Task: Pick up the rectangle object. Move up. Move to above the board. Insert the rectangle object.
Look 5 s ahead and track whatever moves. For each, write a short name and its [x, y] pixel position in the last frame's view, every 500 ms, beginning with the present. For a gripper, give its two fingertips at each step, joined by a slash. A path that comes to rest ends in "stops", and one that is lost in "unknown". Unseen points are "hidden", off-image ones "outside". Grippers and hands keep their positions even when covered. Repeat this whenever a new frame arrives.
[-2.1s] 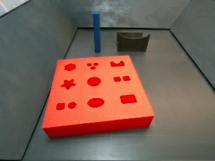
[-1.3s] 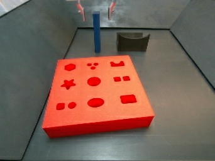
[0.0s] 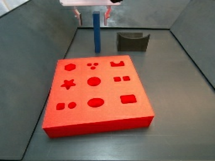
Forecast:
blue rectangular peg: [97, 32] [97, 32] [94, 32] [92, 32] [90, 29] [88, 23] [91, 12] [94, 5] [95, 3] [96, 4] [98, 4]
gripper: [105, 25]/[84, 26] [104, 25]/[82, 25] [97, 26]/[88, 26] [97, 25]/[87, 25] [96, 24]/[86, 24] [95, 18]/[85, 18] [97, 2]/[87, 2] outside outside outside outside

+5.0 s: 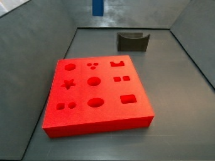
blue rectangular peg: [98, 4] [97, 6] [95, 11] [94, 20] [95, 30] [95, 39] [104, 40] [109, 39] [111, 39] [121, 37] [138, 31]
gripper: outside outside outside outside [103, 14]/[89, 9] [105, 32]/[93, 26] [120, 35]/[107, 28] [123, 35]/[112, 28] [120, 35]/[115, 28] [138, 22]/[132, 15] [149, 24]/[143, 15]

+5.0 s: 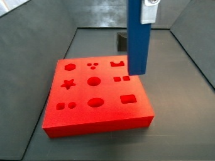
blue rectangular peg: [138, 31] [137, 51] [141, 60] [139, 65] [134, 65] [132, 67] [131, 68] [132, 68] [132, 69] [132, 70] [133, 71]
gripper: [149, 24]/[143, 15] [146, 56]/[140, 44] [151, 64]/[145, 53] [149, 65]/[143, 54] [144, 66]/[140, 55] [143, 68]/[138, 57] [142, 71]/[136, 59] [143, 70]/[137, 58] [143, 70]/[137, 59] [146, 71]/[140, 60] [147, 72]/[141, 61]

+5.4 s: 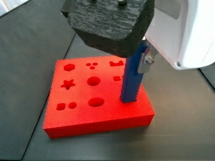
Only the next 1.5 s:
blue rectangular peg: [133, 72] [132, 83] [132, 86] [132, 87]
gripper: [144, 74]/[136, 62] [141, 86]/[134, 75] [140, 88]/[133, 77] [139, 88]/[132, 77]

